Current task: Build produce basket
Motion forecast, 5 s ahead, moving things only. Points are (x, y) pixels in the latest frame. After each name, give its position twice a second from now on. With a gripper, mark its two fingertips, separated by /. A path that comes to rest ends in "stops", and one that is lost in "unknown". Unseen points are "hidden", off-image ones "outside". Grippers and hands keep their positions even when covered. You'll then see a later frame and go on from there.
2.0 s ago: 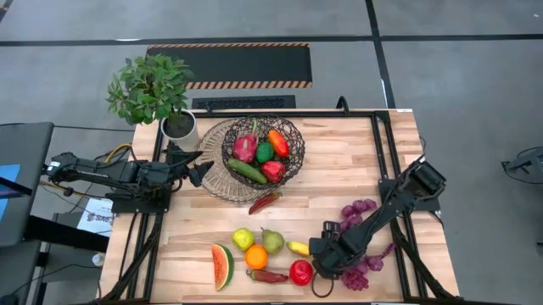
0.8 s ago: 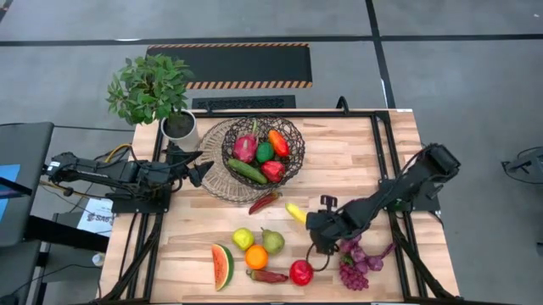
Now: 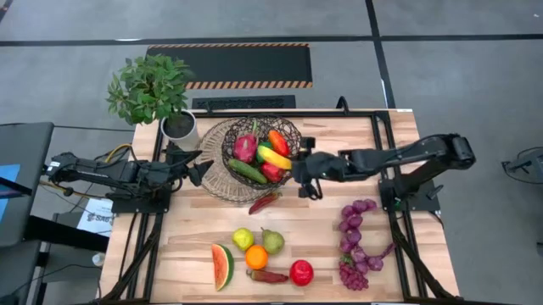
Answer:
yellow banana: (277, 159) (268, 170) (265, 165) stops
green pear: (272, 241) (272, 241) (272, 241) (272, 241) hidden hidden hidden (272, 204) (288, 159) (290, 156) (291, 155)
robot's right gripper: (285, 169)/(285, 160) (278, 176)/(275, 167) (279, 173)/(276, 157) (284, 215)/(282, 198) (273, 245)/(268, 228) (273, 257)/(267, 235) (274, 247)/(270, 230) (270, 215)/(268, 196) (280, 168)/(282, 152) (287, 161)/(291, 143) (284, 163)/(288, 141)

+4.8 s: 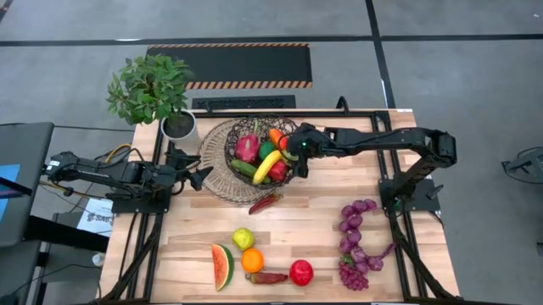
yellow banana: (268, 165) (269, 165) (269, 165) (263, 165) (249, 164) (242, 164) stops
green pear: (291, 154) (292, 155) (292, 155) (287, 156) (275, 157) (267, 158) stops
red pomegranate: (301, 272) (301, 272) (301, 272) (301, 272) (301, 272) (301, 272) (301, 272) (301, 272) (301, 272) (297, 265) (290, 247)
black wire basket: (266, 152) (266, 152) (266, 152) (260, 151) (248, 151) (242, 151) stops
pink dragon fruit: (248, 146) (248, 146) (248, 146) (243, 145) (233, 144) (226, 143) stops
green cucumber: (250, 171) (250, 171) (250, 171) (245, 170) (232, 169) (225, 169) stops
dark green avocado: (266, 152) (266, 152) (266, 152) (262, 151) (250, 150) (244, 150) stops
orange-red mango: (279, 141) (279, 141) (279, 141) (275, 140) (264, 140) (258, 139) stops
red bell pepper: (277, 170) (277, 170) (277, 170) (271, 170) (258, 170) (250, 170) stops
robot's right gripper: (286, 163)/(290, 143) (308, 154)/(317, 132) (328, 153)/(342, 137) (305, 158)/(317, 142) (284, 160)/(295, 143) (279, 161)/(289, 144) (295, 197)/(302, 176) (285, 265)/(287, 240) (295, 282)/(300, 258) (294, 278)/(300, 256) (286, 253)/(290, 234)

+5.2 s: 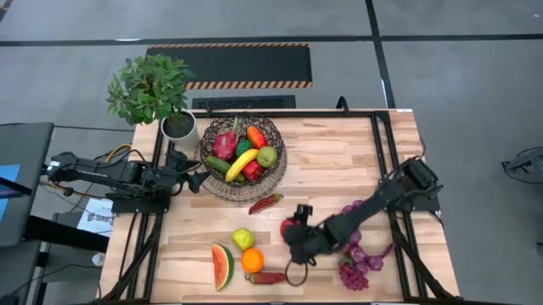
red pomegranate: (292, 230) (271, 174) (259, 135) (262, 135) stops
yellow pear: (243, 239) (243, 239) (243, 239) (243, 239) (243, 239) (243, 239) (243, 239) (243, 238) (245, 235) (249, 225) (248, 171)
robot's right gripper: (285, 240)/(287, 221) (257, 177)/(262, 157) (252, 142)/(259, 126) (254, 140)/(264, 122) (252, 135)/(261, 116) (258, 222)/(257, 198) (240, 240)/(239, 216) (233, 252)/(229, 230) (241, 247)/(238, 227) (241, 237)/(238, 219) (234, 170)/(237, 150)

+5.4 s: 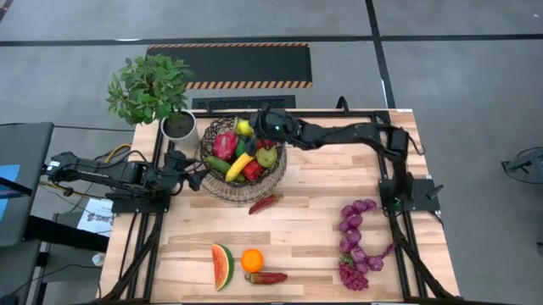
robot's right gripper: (234, 135)/(241, 119) (234, 128)/(242, 113) (235, 125)/(245, 107) (264, 151)/(267, 127) (302, 174)/(307, 150) (283, 187)/(288, 166) (275, 196)/(279, 176) (269, 201)/(272, 182) stops

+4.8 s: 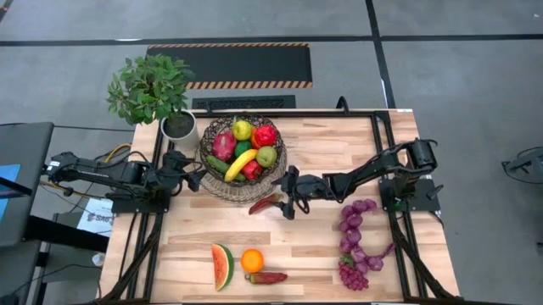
slender red chili pepper: (266, 203) (266, 203) (266, 203) (265, 203) (263, 203) (258, 209) (249, 217) (239, 218) (232, 211) (234, 175) (238, 147)
robot's right gripper: (268, 203)/(271, 184) (268, 204)/(271, 184) (262, 209)/(265, 190) (265, 209)/(268, 192) (269, 207)/(270, 199) (264, 213)/(265, 207) (256, 223)/(256, 217) (247, 224)/(247, 218) (240, 215)/(239, 208) (242, 178)/(242, 171) (244, 151)/(245, 145)

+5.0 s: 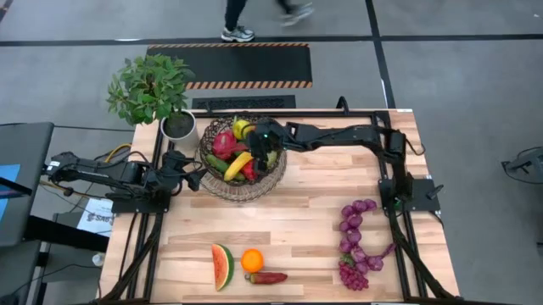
round orange: (252, 260) (252, 260) (252, 260) (252, 260) (252, 261) (253, 264) (258, 258) (268, 241) stops
robot's right gripper: (244, 152)/(245, 145) (245, 152)/(247, 141) (250, 158)/(252, 142) (264, 227)/(261, 207) (234, 260)/(231, 241) (241, 275)/(239, 258) (244, 269)/(241, 253) (249, 256)/(246, 238) (287, 244)/(288, 222) (296, 240)/(299, 221) (273, 256)/(273, 232)

